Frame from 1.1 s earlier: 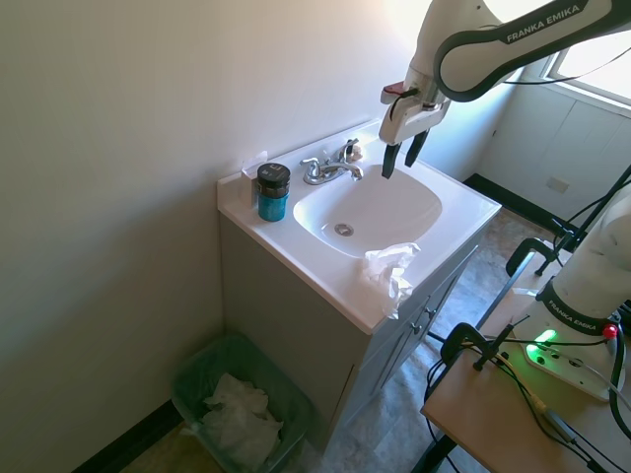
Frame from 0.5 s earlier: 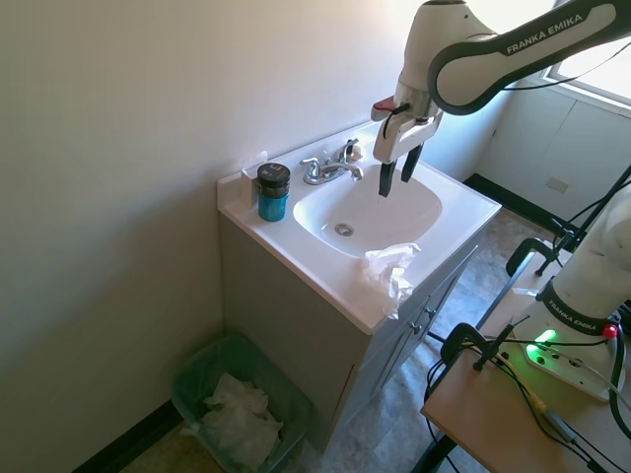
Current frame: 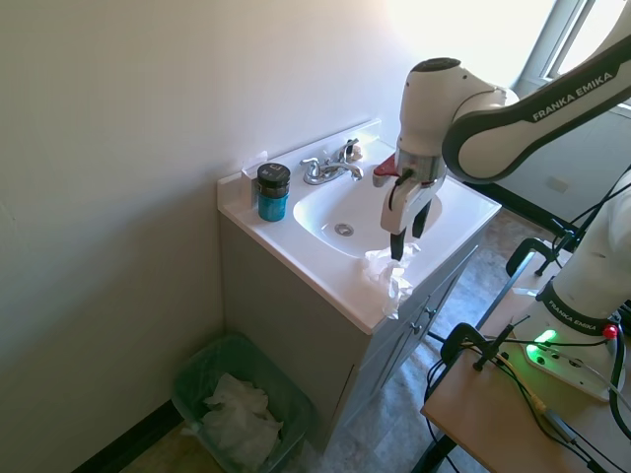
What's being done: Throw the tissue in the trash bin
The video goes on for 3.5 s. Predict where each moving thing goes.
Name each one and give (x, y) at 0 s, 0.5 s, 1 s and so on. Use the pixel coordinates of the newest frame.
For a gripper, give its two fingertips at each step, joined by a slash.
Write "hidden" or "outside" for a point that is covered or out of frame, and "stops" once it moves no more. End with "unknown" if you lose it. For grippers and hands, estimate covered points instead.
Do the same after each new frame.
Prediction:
crumpled white tissue: (388, 275) (388, 275) (389, 278) (391, 281) (348, 286) (293, 291) (251, 321) (253, 331)
gripper: (416, 235)/(398, 256) (406, 259)/(387, 281) (404, 270)/(386, 293) (400, 273)/(389, 287) (383, 265)/(379, 269) (310, 265)/(310, 265) (261, 305)/(260, 305) (261, 306)/(259, 307)

